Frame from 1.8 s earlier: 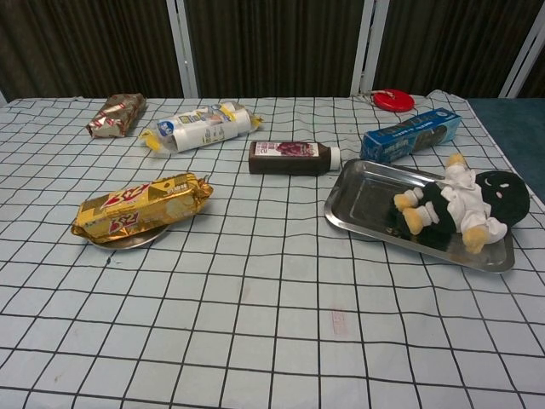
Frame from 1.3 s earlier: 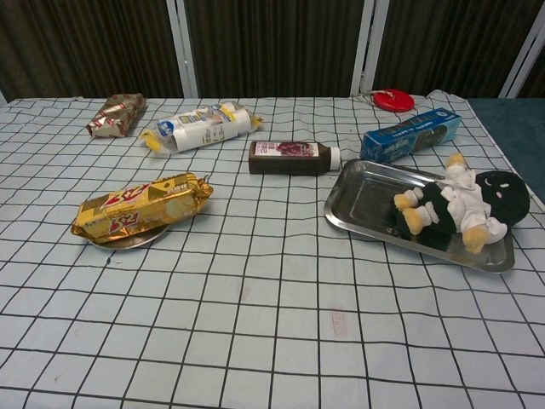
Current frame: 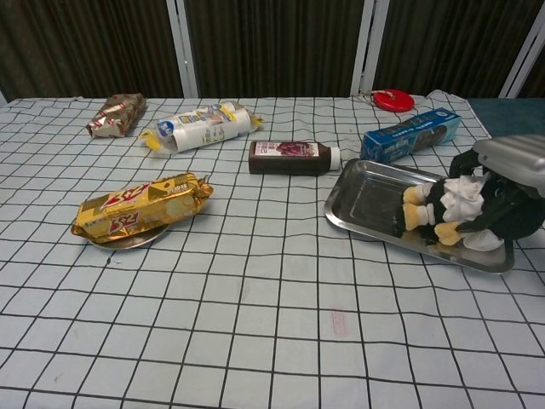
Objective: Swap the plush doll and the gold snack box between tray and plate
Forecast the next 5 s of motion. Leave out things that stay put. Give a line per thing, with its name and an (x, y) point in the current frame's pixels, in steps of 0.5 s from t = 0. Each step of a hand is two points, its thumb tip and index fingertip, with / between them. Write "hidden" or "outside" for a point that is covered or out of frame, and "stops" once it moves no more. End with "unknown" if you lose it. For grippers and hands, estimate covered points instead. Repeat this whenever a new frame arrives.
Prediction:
black and white plush doll: (473, 209) (404, 169) (320, 158) (272, 166) (252, 177) stops
left robot hand: outside outside outside outside outside outside outside (90, 204)/(120, 144) (136, 221)/(164, 167) (143, 222)/(165, 173) (150, 210)/(164, 168)
right robot hand: (458, 228)/(451, 175) (385, 184)/(386, 133) (304, 172)/(306, 124) (272, 171)/(268, 109) (320, 170)/(303, 84) (476, 170)/(450, 69) outside outside outside outside outside

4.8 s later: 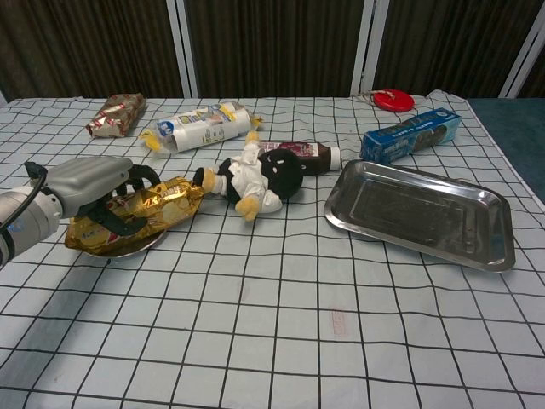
black and white plush doll: (252, 177) (251, 178) (251, 178) (251, 178) (251, 178) (251, 178) (251, 178) (250, 172) (243, 175) (227, 161) (139, 178)
gold snack package: (134, 216) (146, 182) (209, 238) (239, 266) (252, 276) stops
left robot hand: (145, 222)/(158, 185) (157, 192)/(175, 143) (215, 248)/(234, 197) (232, 268)/(264, 197) (210, 228)/(245, 155) (217, 189)/(246, 127) (255, 202)/(281, 147) (260, 210)/(278, 153) (249, 204)/(267, 152) (232, 187)/(253, 136) (142, 203)/(171, 144)

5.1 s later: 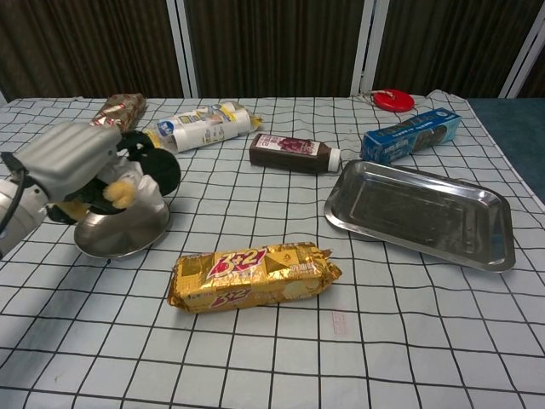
black and white plush doll: (118, 183) (112, 199) (133, 195) (134, 206) stops
gold snack package: (253, 277) (253, 277) (253, 277) (253, 277) (253, 277) (253, 277) (253, 277) (267, 249) (361, 208) (429, 201) (448, 214)
left robot hand: (121, 209)/(152, 147) (115, 227)/(146, 162) (96, 224)/(143, 147) (0, 187)/(21, 120) outside outside outside outside outside outside outside
right robot hand: outside outside outside outside (525, 250)/(468, 137) (352, 285)/(289, 191) (286, 309)/(248, 239) (280, 276)/(267, 223) (365, 228)/(366, 184) (457, 209)/(462, 149) (521, 202)/(531, 114)

